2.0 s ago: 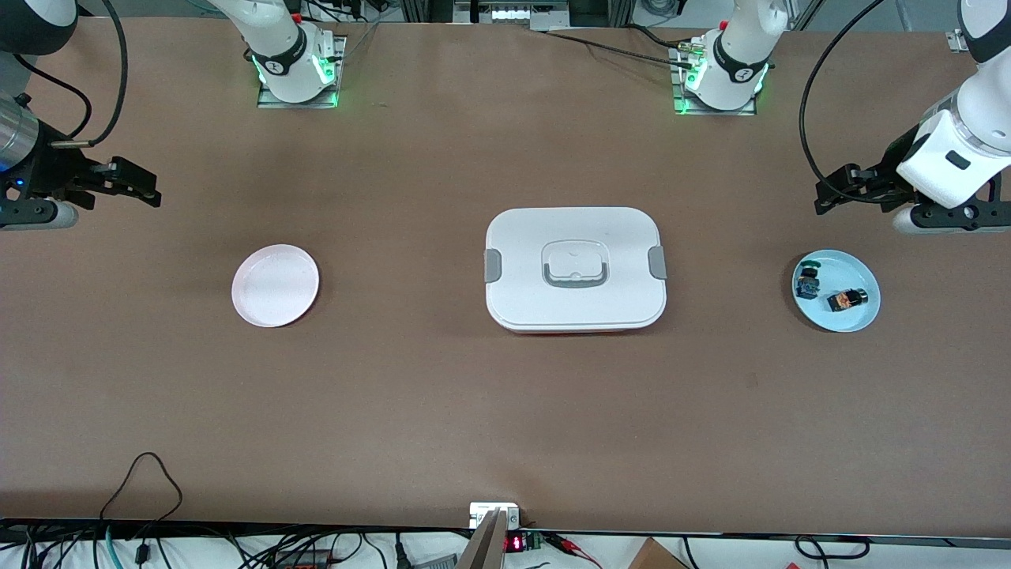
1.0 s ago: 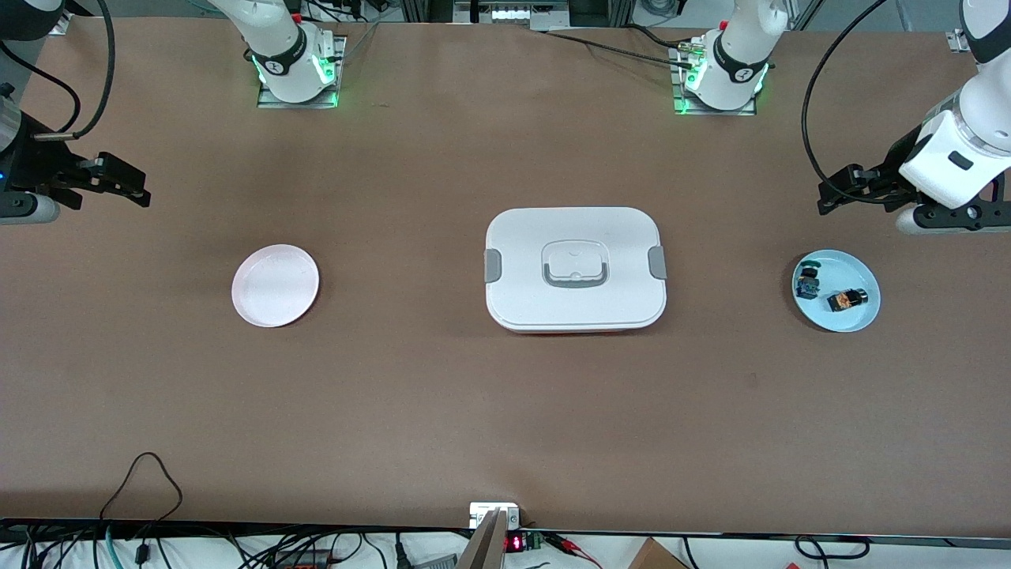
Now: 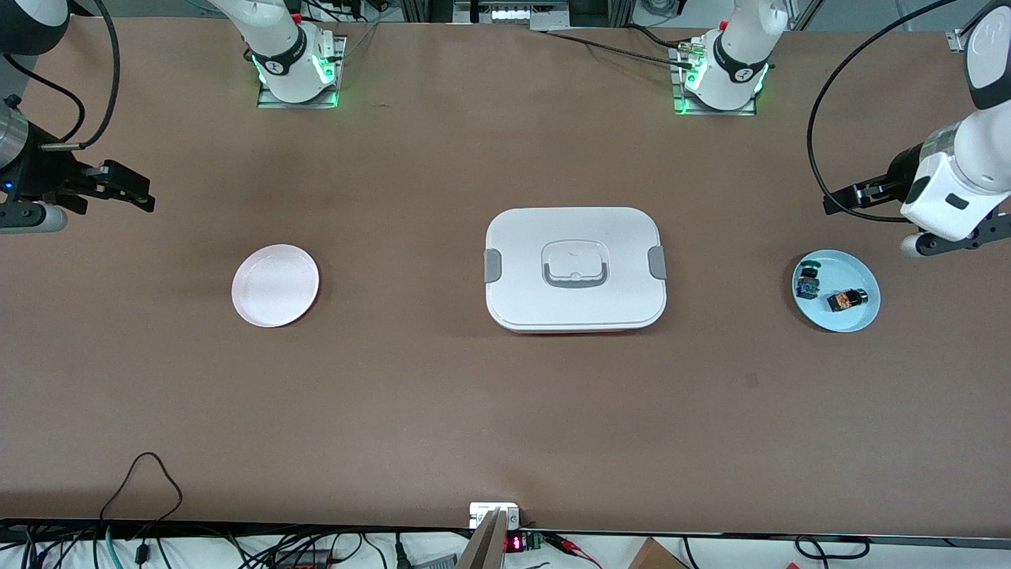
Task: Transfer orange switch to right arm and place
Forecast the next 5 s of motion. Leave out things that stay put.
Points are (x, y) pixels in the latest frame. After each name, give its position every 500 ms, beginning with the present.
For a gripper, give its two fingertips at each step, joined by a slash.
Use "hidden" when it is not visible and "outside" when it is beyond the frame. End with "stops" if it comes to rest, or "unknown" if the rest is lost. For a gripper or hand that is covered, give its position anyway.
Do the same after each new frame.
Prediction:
robot's left gripper: (827, 208)/(884, 194) (830, 218)/(887, 203) (844, 224)/(902, 208) (826, 259)/(877, 247) (835, 291)/(879, 284) (835, 298)/(877, 292) (834, 298)/(875, 292) (826, 301)/(866, 296) (826, 301)/(864, 296) (829, 302)/(859, 298) (835, 304)/(867, 300)
robot's right gripper: (87, 208)/(149, 207) (86, 208)/(148, 206) (83, 205)/(146, 204) (82, 203)/(144, 202) (81, 203)/(144, 202) (79, 203)/(142, 202) (73, 200)/(137, 199) (57, 192)/(124, 192) (54, 191)/(120, 191) (61, 196)/(126, 196) (61, 197)/(127, 196)

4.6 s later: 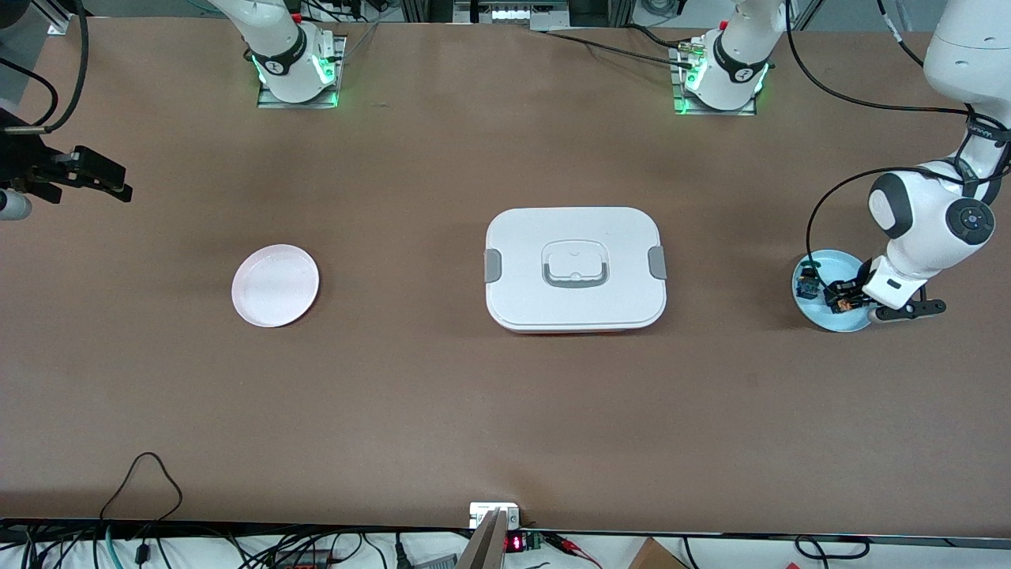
orange and black switch: (848, 299) (850, 297) (821, 273) (733, 239) (647, 214) (564, 207) (496, 209) (477, 208) (470, 204) stops
robot's left gripper: (830, 303)/(859, 299) (835, 300)/(867, 297) (811, 268)/(846, 271) (721, 231)/(753, 244) (629, 192)/(651, 215) (564, 180)/(569, 222) (488, 185)/(490, 232) (465, 186)/(470, 232) (465, 186)/(468, 231) (459, 177)/(462, 222) (459, 176)/(461, 221)
robot's right gripper: (62, 197)/(127, 196) (61, 197)/(126, 196) (59, 196)/(125, 196) (59, 196)/(125, 196) (62, 198)/(126, 198) (76, 203)/(138, 201) (155, 195)/(200, 184) (230, 186)/(256, 169) (285, 196)/(289, 184) (332, 192)/(329, 185) (371, 198)/(354, 202)

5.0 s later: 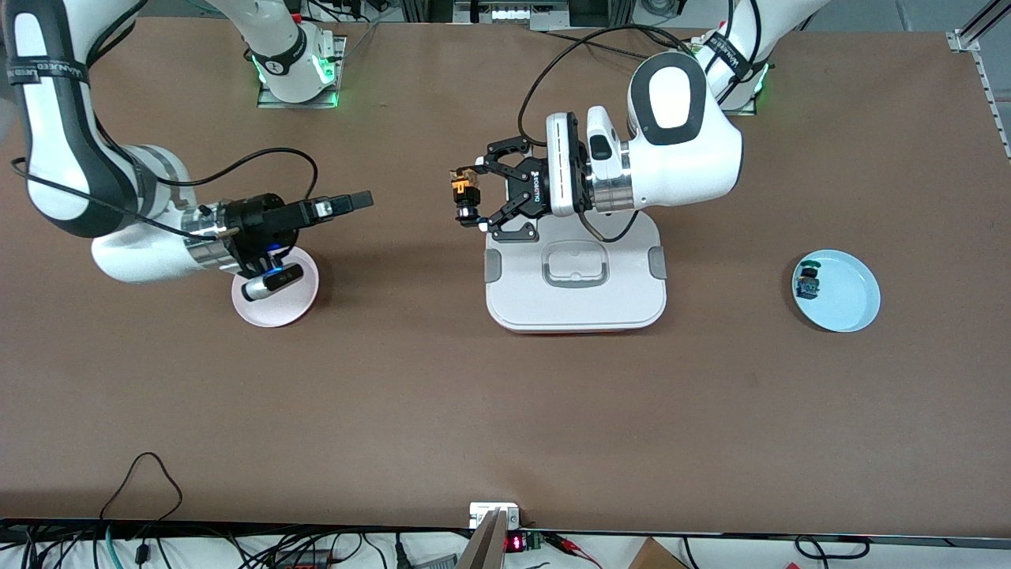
orange and black switch: (466, 198) (466, 198) (466, 198) (466, 198) (466, 198) (466, 198) (466, 198) (466, 198) (460, 199) (427, 212) (362, 216)
robot's left gripper: (459, 176)/(461, 221) (459, 177)/(462, 222) (459, 177)/(462, 222) (459, 177)/(462, 222) (459, 177)/(462, 222) (459, 177)/(462, 222) (459, 176)/(461, 221) (463, 165)/(465, 225) (486, 157)/(482, 219) (513, 149)/(501, 209) (549, 138)/(531, 197)
robot's right gripper: (373, 198)/(355, 203) (429, 213)/(411, 220) (459, 211)/(443, 219) (472, 202)/(460, 210) (478, 199)/(467, 205) (482, 194)/(476, 198) (481, 194)/(476, 197) (482, 192)/(476, 196) (477, 196)/(471, 200) (443, 211)/(438, 214) (370, 213)/(373, 212)

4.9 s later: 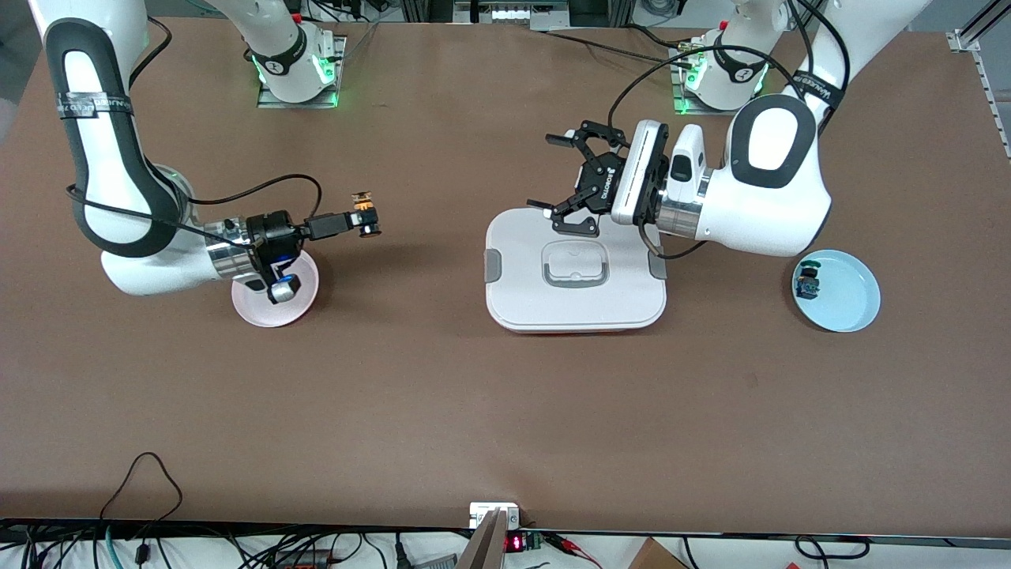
orange and black switch: (366, 215) (321, 227) (275, 240) (259, 260) (267, 269) (277, 273) stops
robot's left gripper: (546, 141)/(528, 200) (557, 125)/(543, 184) (553, 124)/(555, 179) (604, 150)/(631, 196) (658, 184)/(697, 222) (713, 210)/(760, 242) (750, 228)/(807, 240) (790, 225)/(851, 224) (826, 216)/(888, 215) (845, 225)/(906, 223) (842, 225)/(904, 223)
robot's right gripper: (376, 214)/(377, 214) (331, 213)/(340, 206) (271, 245)/(282, 232) (248, 276)/(258, 259) (263, 288)/(269, 271) (270, 289)/(275, 272) (280, 290)/(285, 274) (279, 290)/(283, 274) (272, 296)/(281, 268) (237, 307)/(253, 265) (214, 337)/(243, 292)

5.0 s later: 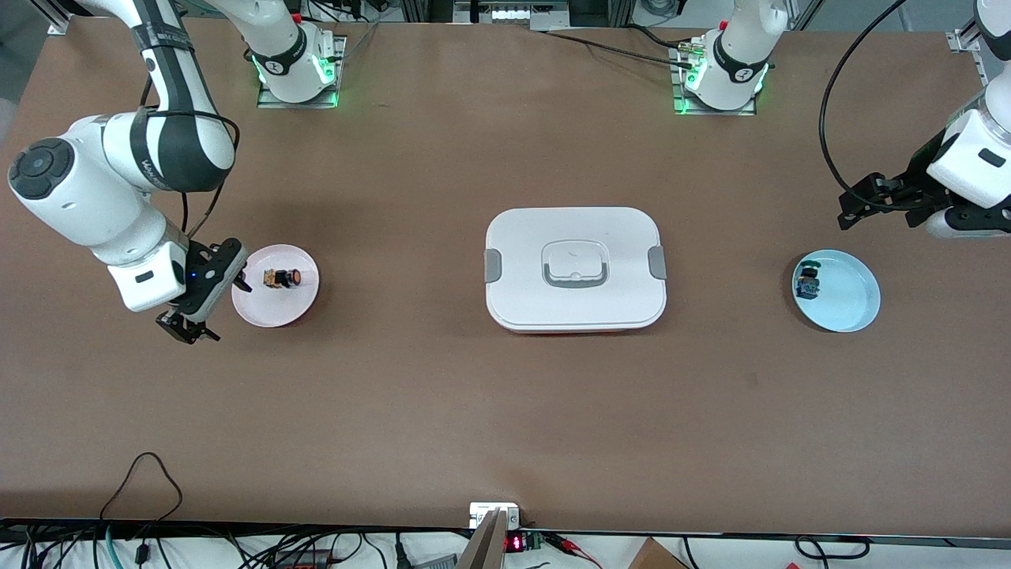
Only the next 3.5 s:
robot's right gripper: (213, 337)/(243, 292) (206, 284)/(252, 258) (170, 237)/(224, 236) (89, 233)/(149, 238) (93, 230)/(152, 234) (93, 225)/(152, 228) (86, 212)/(146, 215) (78, 203)/(141, 205)

